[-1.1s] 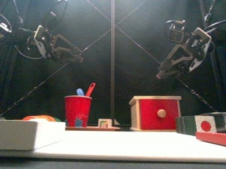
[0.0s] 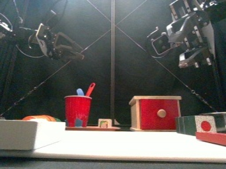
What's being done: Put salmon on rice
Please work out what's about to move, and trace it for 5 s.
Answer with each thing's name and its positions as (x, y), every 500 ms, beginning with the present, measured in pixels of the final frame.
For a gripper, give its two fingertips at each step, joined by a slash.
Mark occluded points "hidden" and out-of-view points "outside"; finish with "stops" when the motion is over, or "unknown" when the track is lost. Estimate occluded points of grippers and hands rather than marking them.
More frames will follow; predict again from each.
red toy salmon slab: (217, 139) (217, 139) (217, 139) (217, 139) (216, 139) (209, 139) (210, 130) (217, 106) (222, 105) (225, 119) hidden
left gripper: (83, 50)/(83, 58) (82, 51)/(83, 58) (81, 52)/(82, 59) (80, 54)/(81, 60) (78, 53)/(79, 59) (74, 47)/(76, 54) (73, 47)/(76, 53) (73, 47)/(75, 54) stops
right gripper: (173, 44)/(181, 66) (187, 62)/(205, 80) (194, 84)/(219, 94) (207, 115)/(225, 116) (212, 136)/(225, 134) (208, 141)/(225, 136) (213, 134)/(225, 129) (222, 108)/(225, 106) (225, 108)/(225, 105) (225, 118)/(225, 115) (225, 119)/(225, 116)

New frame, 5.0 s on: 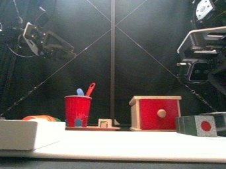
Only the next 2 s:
left gripper: (73, 49)/(76, 55) (73, 49)/(76, 55) (74, 48)/(76, 55) (74, 47)/(76, 55) (76, 44)/(77, 53)
right gripper: (225, 119)/(225, 116) (225, 113)/(225, 112) (225, 97)/(225, 99) (197, 84)/(203, 92) (169, 71)/(174, 82)

